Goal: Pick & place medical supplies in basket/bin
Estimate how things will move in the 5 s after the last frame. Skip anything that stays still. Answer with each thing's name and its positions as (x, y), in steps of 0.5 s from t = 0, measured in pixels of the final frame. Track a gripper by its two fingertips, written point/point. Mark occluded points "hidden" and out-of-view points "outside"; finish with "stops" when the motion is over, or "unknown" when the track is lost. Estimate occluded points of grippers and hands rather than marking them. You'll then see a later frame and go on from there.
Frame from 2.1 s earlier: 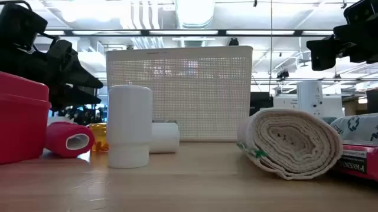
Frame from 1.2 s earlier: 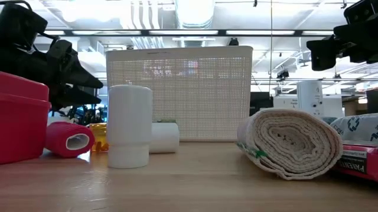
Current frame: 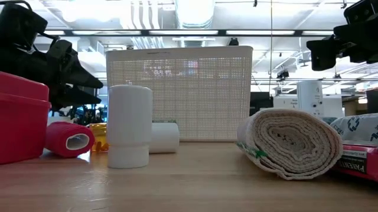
white mesh basket: (179, 94) (179, 94) (179, 94) (179, 94) (179, 94) (179, 94) (175, 94) (165, 93) (154, 94) (142, 94) (138, 94)
robot's left gripper: (95, 103)/(99, 92) (95, 103)/(99, 92) (96, 100)/(102, 83) (101, 87)/(107, 64) (114, 65)/(112, 45) (121, 97)/(119, 87) (109, 98)/(105, 86) (64, 98)/(53, 81) (80, 82)/(72, 75) (58, 93)/(44, 87) (54, 96)/(37, 91)
robot's right gripper: (332, 31)/(308, 43) (328, 32)/(306, 45) (322, 33)/(302, 46) (303, 8)/(297, 29) (285, 28)/(282, 50) (274, 59)/(281, 79) (251, 65)/(253, 80) (203, 90)/(201, 94) (216, 70)/(220, 78) (176, 79)/(184, 88) (131, 101)/(142, 98)

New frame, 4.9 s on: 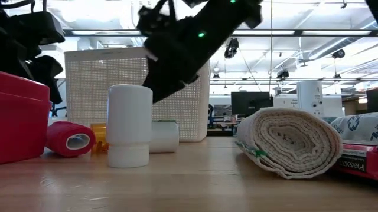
white plastic pill bottle: (129, 127) (129, 127) (129, 127) (127, 126) (119, 125) (116, 125) stops
green pill bottle: (158, 132) (158, 132) (158, 132) hidden hidden hidden (152, 2) hidden hidden hidden hidden
robot's left gripper: (54, 96)/(37, 90) (54, 96)/(39, 90) (56, 95)/(41, 90) (57, 95)/(43, 90) (58, 94)/(44, 89) (57, 95)/(45, 89) (58, 94)/(47, 87) (65, 86)/(55, 75) (77, 73)/(71, 56) (102, 79)/(100, 63) (114, 111)/(118, 113)
robot's right gripper: (135, 105)/(144, 102) (146, 112)/(158, 108) (156, 126)/(168, 119) (152, 142)/(165, 134) (145, 135)/(162, 131) (147, 133)/(158, 131) outside/(146, 8) (167, 48)/(181, 56) (180, 28)/(193, 37) (246, 36)/(251, 39) (315, 21)/(319, 28)

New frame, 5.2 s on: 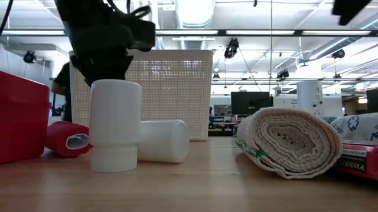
large beige bandage roll: (289, 143) (289, 143) (289, 143) (289, 143) (289, 143) (289, 143) (289, 143) (304, 141) (286, 120) (258, 100) hidden
robot's left gripper: (120, 111)/(126, 112) (107, 133)/(111, 137) (120, 134)/(122, 135) outside (141, 22)/(150, 19) (137, 10)/outside outside outside outside outside outside
robot's right gripper: (337, 15)/(343, 25) (352, 19)/(359, 30) (340, 17)/(352, 29) (319, 13)/(335, 26) (301, 17)/(320, 29) (305, 8)/(317, 26) (291, 69)/(319, 85) (250, 119)/(292, 136) (230, 146)/(267, 155) (181, 14)/(188, 22) (187, 12)/(196, 19)

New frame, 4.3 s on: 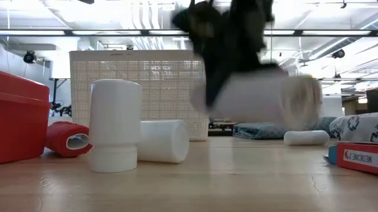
robot's left gripper: outside outside outside outside outside outside outside outside outside outside (98, 13)/outside
robot's right gripper: (209, 101)/(219, 107) outside/(200, 5) (169, 20)/(180, 30) (217, 14)/(227, 22) (287, 54)/(278, 56) (311, 125)/(297, 122) (313, 149)/(304, 144) (226, 39)/(227, 40) (175, 31)/(178, 35) (178, 35)/(186, 43) (229, 13)/(228, 30)

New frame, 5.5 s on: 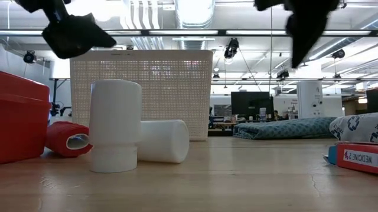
white plastic pill bottle: (115, 125) (115, 125) (114, 125) (126, 105) (155, 35) hidden hidden hidden hidden hidden hidden
white plastic pill bottle: (157, 141) (157, 141) (157, 141) (161, 140) (171, 139) (174, 139) (170, 139) (161, 140) (142, 143) (171, 87) hidden
robot's left gripper: (114, 32)/outside (138, 41)/(117, 5) (140, 94)/(118, 77) (129, 99)/(118, 94) outside (153, 28)/(160, 25) (133, 1)/outside outside (104, 9)/outside (100, 12)/outside (82, 43)/(84, 21)
robot's right gripper: (291, 59)/(292, 69) (334, 60)/(329, 70) (330, 61)/(327, 70) (327, 62)/(325, 70) (316, 60)/(317, 67) (307, 55)/(314, 64) (235, 52)/(240, 68) (185, 105)/(196, 106) (132, 154)/(160, 154) (145, 97)/(155, 101) (168, 26)/(180, 33)

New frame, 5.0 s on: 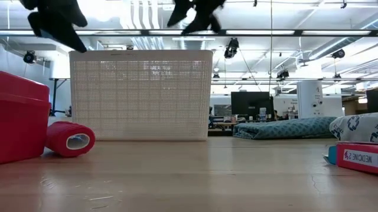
red bandage roll: (69, 139) (69, 139) (69, 139) (96, 98) (129, 46) (156, 5) hidden hidden hidden hidden hidden
red medicine carton: (358, 158) (358, 158) (358, 158) (358, 158) (358, 158) (358, 158) (358, 158) (358, 158) (358, 158) (358, 158) (343, 168)
white packet with blue crosses: (357, 129) (357, 129) (357, 129) (357, 129) (357, 129) (357, 129) (357, 129) (357, 129) (357, 129) (357, 129) (334, 131)
robot's left gripper: (82, 43)/(84, 21) (82, 53)/(61, 35) (86, 95)/(44, 85) (88, 137)/(47, 143) (92, 104)/(88, 104) outside (152, 38)/(158, 39) outside outside (187, 8)/outside (172, 39)/(185, 10)
robot's right gripper: (168, 26)/(180, 33) (161, 19)/(172, 29) (201, 15)/(209, 21) (227, 21)/(235, 26) (278, 5)/(288, 16) outside/(293, 13) (344, 8)/(355, 32) outside outside outside (371, 104)/outside

